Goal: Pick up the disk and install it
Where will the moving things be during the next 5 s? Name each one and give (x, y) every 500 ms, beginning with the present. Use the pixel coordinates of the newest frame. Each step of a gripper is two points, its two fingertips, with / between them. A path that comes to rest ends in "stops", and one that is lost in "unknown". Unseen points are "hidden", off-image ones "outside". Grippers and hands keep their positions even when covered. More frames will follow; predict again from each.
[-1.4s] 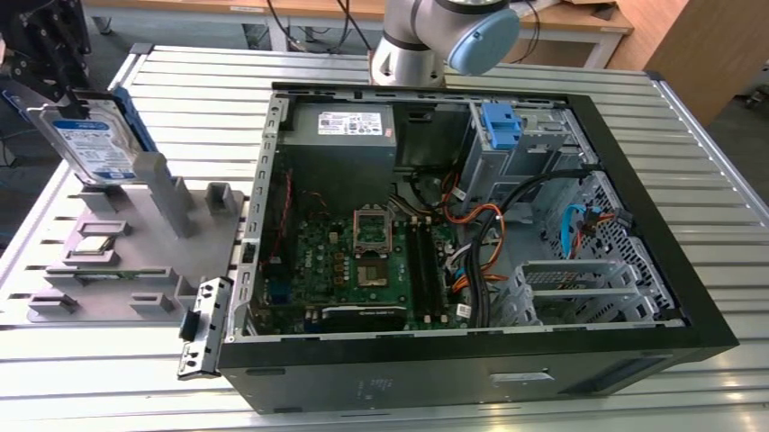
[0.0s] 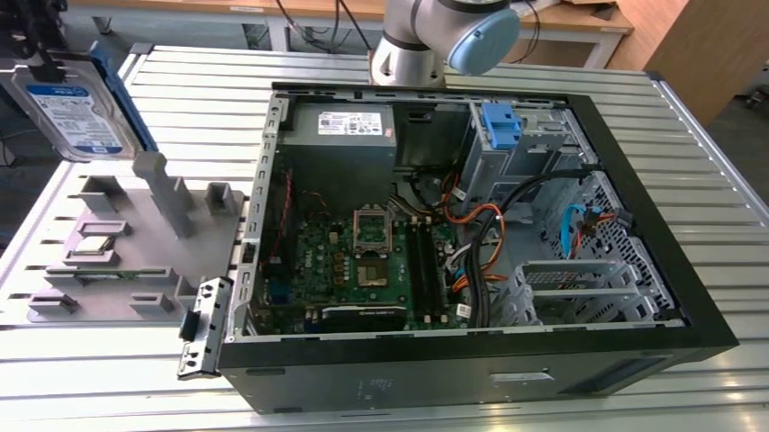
hard disk in blue caddy: (82, 108) (79, 103) (76, 98) (73, 93) (70, 87) (66, 81) (61, 72) (54, 59) (47, 46) (40, 34) (34, 25)
gripper: (67, 74)/(57, 90) (55, 54)/(43, 70) (52, 49)/(40, 65) (52, 49)/(40, 64) (51, 48)/(39, 63) (47, 41)/(35, 57) (39, 30)/(27, 45) (29, 14)/(16, 29) outside/(4, 11) outside outside

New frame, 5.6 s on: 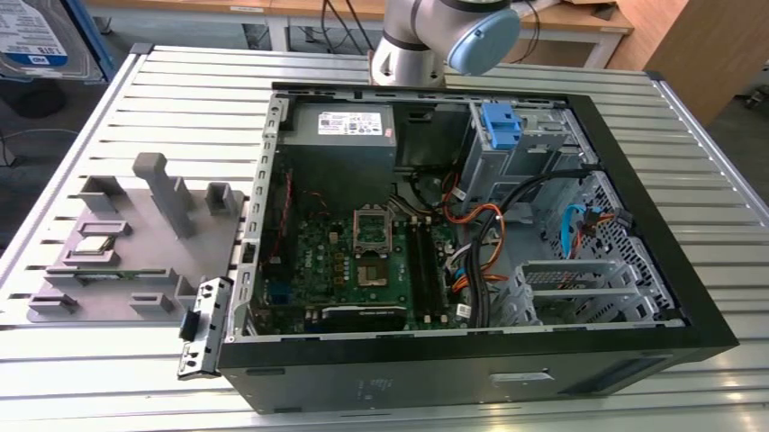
hard disk in blue caddy: (29, 17) (25, 11) (24, 10) (24, 10) (27, 10) (32, 10) (37, 10) (44, 10) (48, 10) (51, 10) (55, 10)

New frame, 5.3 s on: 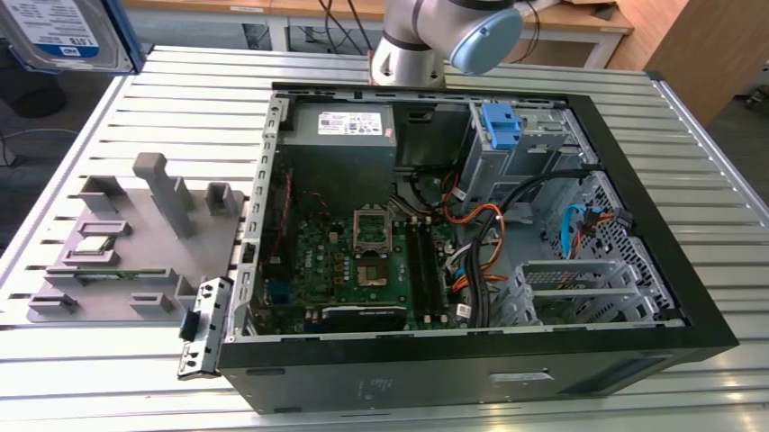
hard disk in blue caddy: (58, 10) (59, 10) (61, 10) (62, 10) (65, 10) (71, 10) (80, 10) (89, 10) (99, 10) (105, 10) (107, 10)

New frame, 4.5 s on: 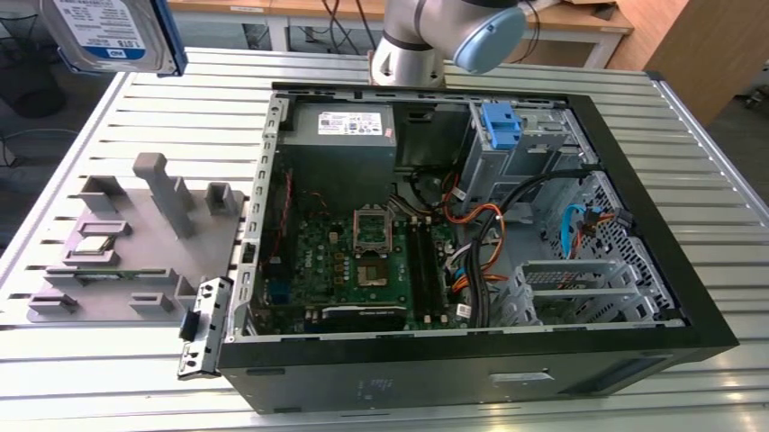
hard disk in blue caddy: (105, 10) (107, 10) (112, 10) (118, 10) (125, 10) (132, 10) (139, 10) (146, 10) (153, 10) (160, 10) (167, 10)

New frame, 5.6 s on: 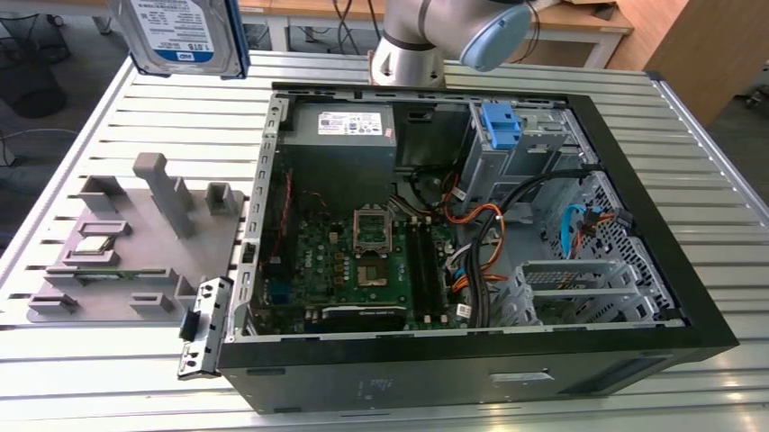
hard disk in blue caddy: (175, 11) (175, 12) (174, 14) (174, 15) (173, 17) (173, 19) (172, 21) (172, 22) stops

